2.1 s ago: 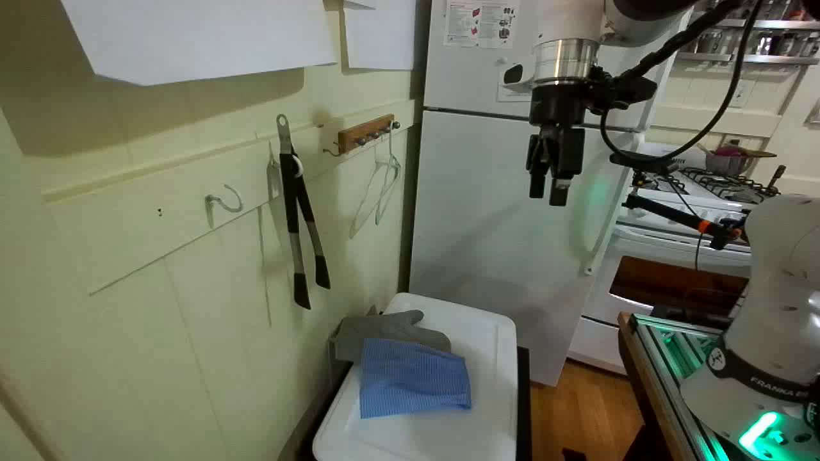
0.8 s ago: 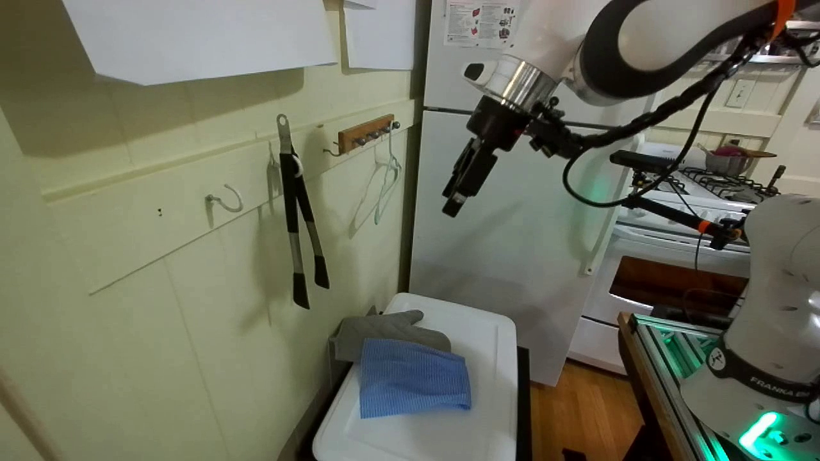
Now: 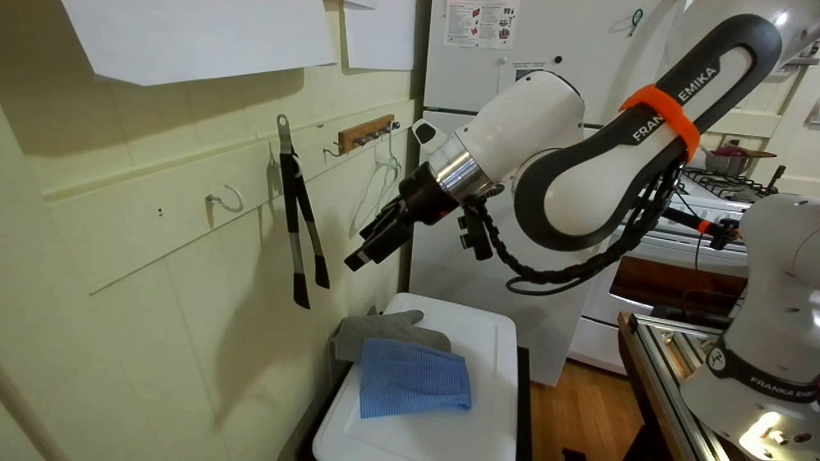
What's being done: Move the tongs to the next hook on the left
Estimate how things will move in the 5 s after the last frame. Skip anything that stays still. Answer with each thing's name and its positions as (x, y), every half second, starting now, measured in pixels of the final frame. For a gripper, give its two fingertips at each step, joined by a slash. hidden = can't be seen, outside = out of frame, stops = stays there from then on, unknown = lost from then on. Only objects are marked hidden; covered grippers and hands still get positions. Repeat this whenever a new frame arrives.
gripper: (362, 238)/(350, 265) (348, 241)/(334, 270) (342, 231)/(325, 258) (322, 224)/(300, 248) (299, 222)/(275, 247) (282, 222)/(260, 243) (271, 222)/(263, 229) (276, 220)/(271, 224) (278, 220)/(258, 237) (282, 221)/(255, 245) (279, 231)/(252, 257)

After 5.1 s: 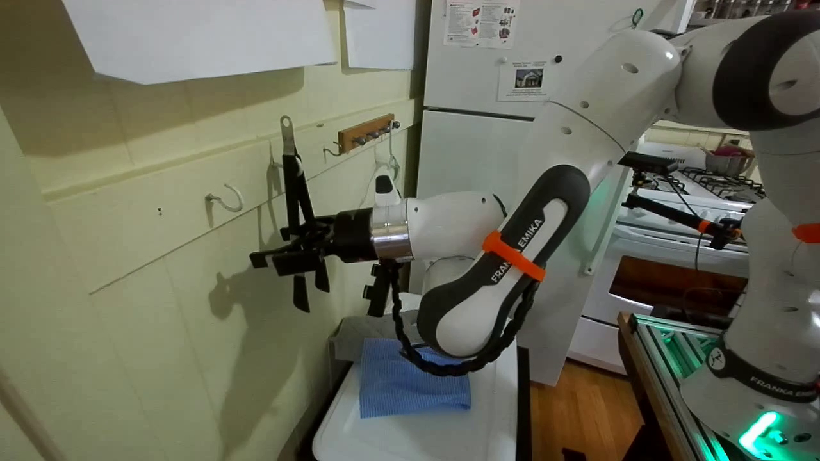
black and silver tongs: (301, 214) (300, 215) (299, 216) (298, 216) (298, 216) (297, 216) (300, 209) (302, 200) (303, 193) stops
gripper: (279, 236)/(253, 261) (283, 247)/(256, 272) (282, 241)/(255, 265) (285, 234)/(257, 256) (280, 222)/(254, 239) (279, 218)/(270, 223) (284, 214)/(281, 215) (283, 199)/(280, 200) (283, 196)/(280, 198) stops

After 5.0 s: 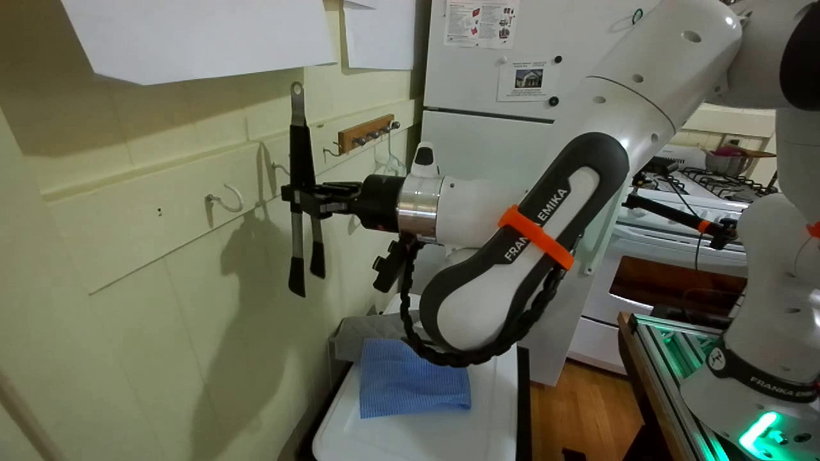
black and silver tongs: (304, 191) (291, 197) (279, 208) (266, 215) (257, 214) (251, 213) (244, 220) (241, 235) (236, 250) (236, 261) (240, 258)
gripper: (285, 192)/(282, 193) (270, 201)/(266, 203) (258, 219)/(254, 221) (244, 227)/(240, 229) (238, 226)/(234, 229) (231, 225)/(227, 228) (225, 232)/(221, 235) (223, 251)/(219, 255) (220, 253)/(209, 262) (231, 255)/(196, 284) (261, 266)/(222, 299)

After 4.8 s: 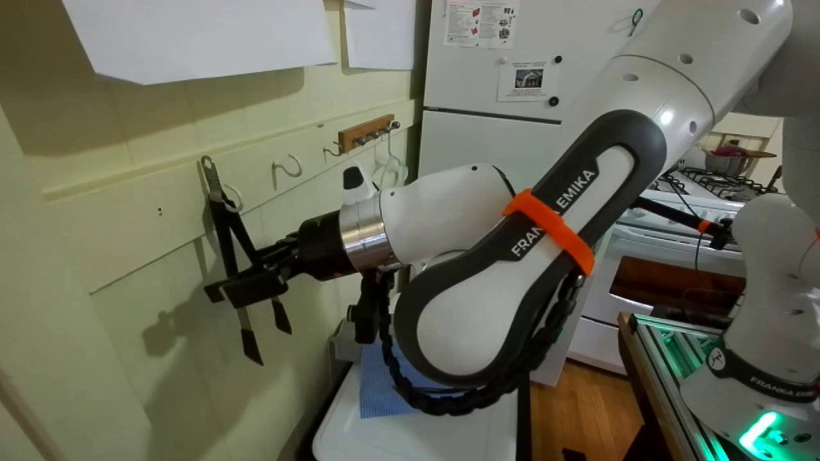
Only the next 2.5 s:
gripper: (251, 259)/(209, 293) (274, 276)/(239, 310) (319, 293)/(296, 326) (359, 303)/(349, 338) (384, 285)/(382, 318) (402, 257)/(406, 288)

